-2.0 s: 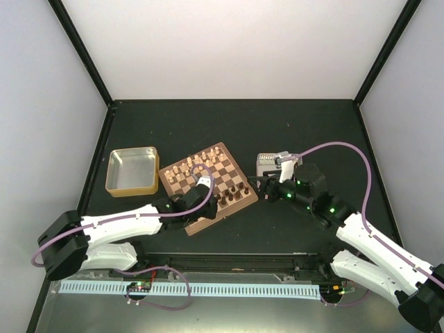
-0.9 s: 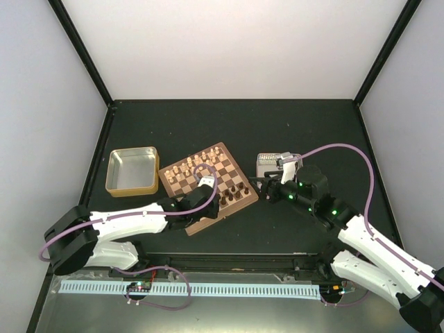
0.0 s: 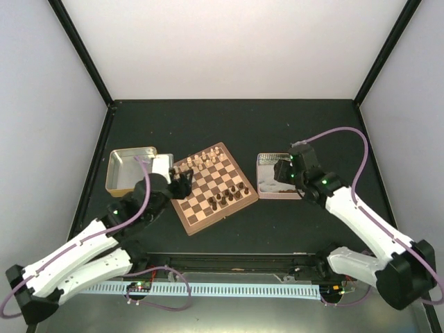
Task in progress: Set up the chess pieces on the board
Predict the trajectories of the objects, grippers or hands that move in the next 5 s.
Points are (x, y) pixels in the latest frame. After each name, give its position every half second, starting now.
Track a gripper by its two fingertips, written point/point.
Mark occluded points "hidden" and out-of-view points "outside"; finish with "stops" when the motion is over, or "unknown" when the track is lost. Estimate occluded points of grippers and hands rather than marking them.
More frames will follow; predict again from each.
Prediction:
robot's left gripper: (174, 170)/(192, 170) (154, 164)/(173, 162) (159, 166)/(177, 164) (160, 166)/(178, 164) (160, 166)/(177, 164) (157, 166)/(175, 163) (138, 166)/(156, 160) (130, 168)/(149, 160) stops
robot's right gripper: (275, 167)/(289, 170) (283, 170)/(293, 173) (291, 161)/(300, 164) (294, 162)/(300, 164) (295, 162)/(297, 162) (265, 156)/(267, 156) (198, 186)/(200, 185) (196, 204)/(198, 203) (197, 210)/(198, 209) (195, 213)/(201, 208) (224, 170)/(233, 168)

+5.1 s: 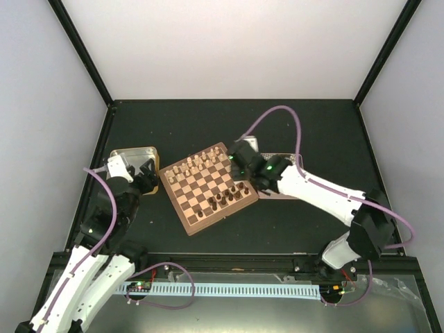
dark chess rook: hidden hidden hidden hidden hidden hidden (261, 155) (216, 169) hidden hidden (199, 160)
robot's left gripper: (133, 167)/(152, 160) (136, 166)/(156, 160) (138, 166)/(157, 160) (138, 167)/(157, 160) (138, 167)/(158, 160) (139, 167)/(158, 160) (152, 164)/(171, 161) (184, 165)/(198, 165) (199, 168)/(202, 168) (198, 164)/(199, 164) (192, 153)/(193, 152)
robot's right gripper: (236, 165)/(244, 165) (286, 170)/(293, 171) (284, 157)/(290, 160) (283, 160)/(291, 163) (284, 166)/(291, 168) (287, 164)/(289, 165) (271, 160)/(274, 161) (210, 173)/(212, 171) (200, 176)/(201, 174) (198, 174)/(203, 166) (206, 155)/(207, 156)

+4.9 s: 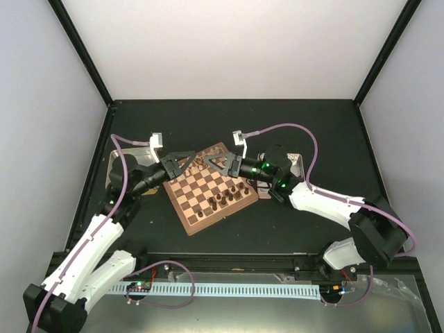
dark chess pawn: (203, 160) (202, 157) (201, 155) (201, 158) hidden hidden hidden hidden (205, 204) stops
robot's left gripper: (193, 154)/(194, 154) (191, 149)/(191, 148) (190, 149)/(191, 148) (189, 150)/(189, 149) (161, 165)/(163, 164) (144, 169)/(147, 168) (142, 170)/(145, 169) (142, 170)/(145, 169) (143, 170)/(146, 169) (169, 174)/(171, 174) (180, 175)/(181, 175)
robot's right gripper: (204, 159)/(207, 159) (204, 155)/(205, 158) (203, 156)/(203, 157) (202, 157)/(202, 158) (204, 164)/(205, 164) (200, 196)/(201, 195) (204, 201)/(205, 200) (203, 204)/(206, 202) (198, 200)/(204, 196) (202, 186)/(211, 183) (198, 180)/(208, 175)

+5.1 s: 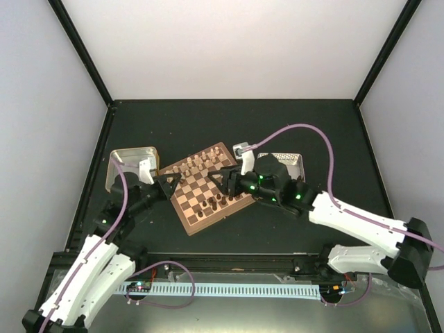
robot's left gripper: (178, 175)/(180, 175) (184, 193)/(187, 193) (187, 202)/(190, 203) (187, 205)/(194, 206) (183, 194)/(200, 195) (186, 208)/(195, 209) (189, 208)/(192, 208) (189, 215)/(192, 216) (189, 218)/(193, 218) (187, 217)/(195, 218) (182, 207)/(192, 207)
robot's right gripper: (209, 174)/(221, 170) (222, 168)/(236, 164) (222, 167)/(238, 164) (223, 167)/(239, 164) (226, 166)/(242, 163) (228, 170)/(243, 166) (228, 169)/(243, 166) (228, 169)/(244, 166) (228, 169)/(244, 166) (228, 170)/(244, 167) (255, 167)/(270, 168)

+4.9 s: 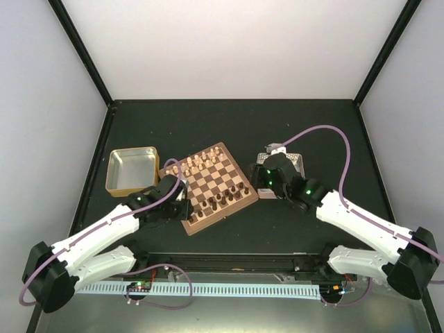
robot's left gripper: (183, 209)/(193, 209) (182, 195)/(191, 195) (180, 193)/(190, 193) (180, 193)/(190, 193) (180, 193)/(190, 193) (179, 193)/(189, 193) (167, 190)/(177, 187) (154, 192)/(165, 188) stops
robot's right gripper: (249, 167)/(265, 168) (286, 177)/(295, 179) (294, 174)/(301, 175) (297, 173)/(302, 174) (296, 174)/(299, 175) (287, 165)/(289, 165) (224, 169)/(226, 168) (193, 196)/(194, 195) (194, 204)/(196, 202) (191, 206)/(197, 202) (198, 190)/(207, 186)

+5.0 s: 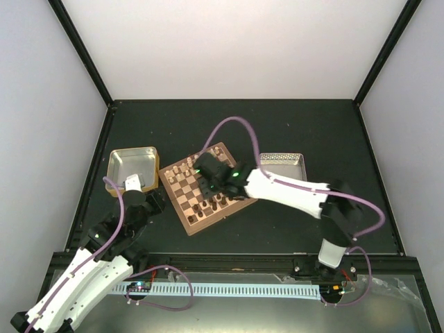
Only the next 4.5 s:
pink metal tin: (283, 176) (283, 176) (283, 176) (287, 176) (292, 174) (287, 174) stops
dark chess piece: hidden (293, 191) (293, 191) (294, 190) (308, 182) (305, 176) (305, 176) (305, 178) hidden hidden
robot's left gripper: (152, 192)/(163, 188) (157, 191)/(169, 188) (162, 192)/(174, 189) stops
robot's right gripper: (202, 185)/(211, 181) (268, 159)/(285, 165) (275, 158)/(292, 166) (280, 151)/(289, 157) (277, 151)/(280, 153) (263, 164)/(265, 164) (275, 158)/(282, 158) (300, 169)/(305, 170) (301, 174)/(306, 174) (296, 172)/(302, 172)

